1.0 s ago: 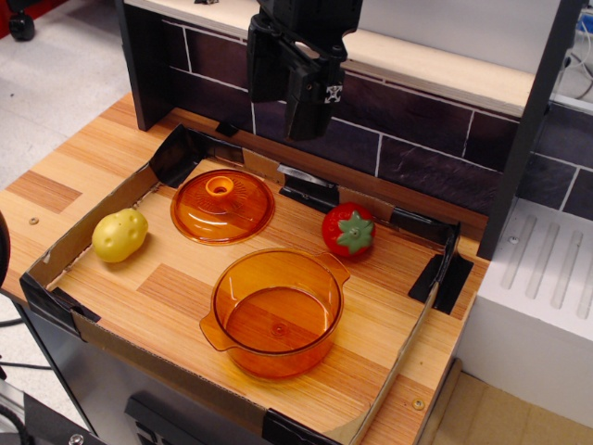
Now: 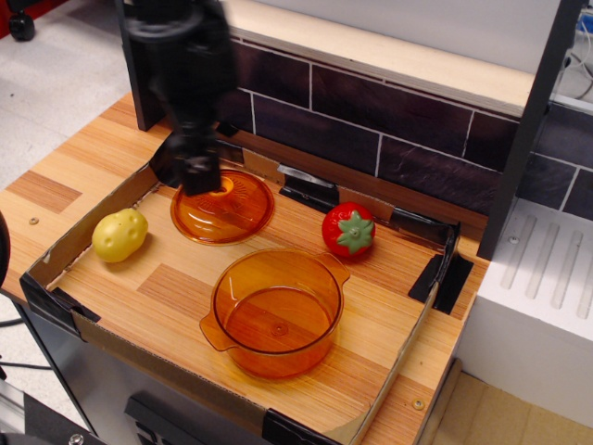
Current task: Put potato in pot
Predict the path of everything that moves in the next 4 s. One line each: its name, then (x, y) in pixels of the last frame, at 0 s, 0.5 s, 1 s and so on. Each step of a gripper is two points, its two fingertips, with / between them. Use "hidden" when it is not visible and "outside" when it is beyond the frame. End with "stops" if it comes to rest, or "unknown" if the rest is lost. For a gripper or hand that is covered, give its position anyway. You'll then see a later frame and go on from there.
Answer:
yellow toy potato: (120, 235) (120, 235) (120, 235) (122, 244) (123, 253) (135, 236) (156, 207) (214, 250) (271, 293)
black robot gripper: (202, 190)/(189, 146) (152, 202)/(143, 158) (127, 227)/(119, 184) (137, 254)/(122, 213) (147, 282)/(125, 243) (161, 265)/(137, 225) (186, 237)/(158, 196) (243, 278)/(214, 233) (300, 318)/(271, 271)

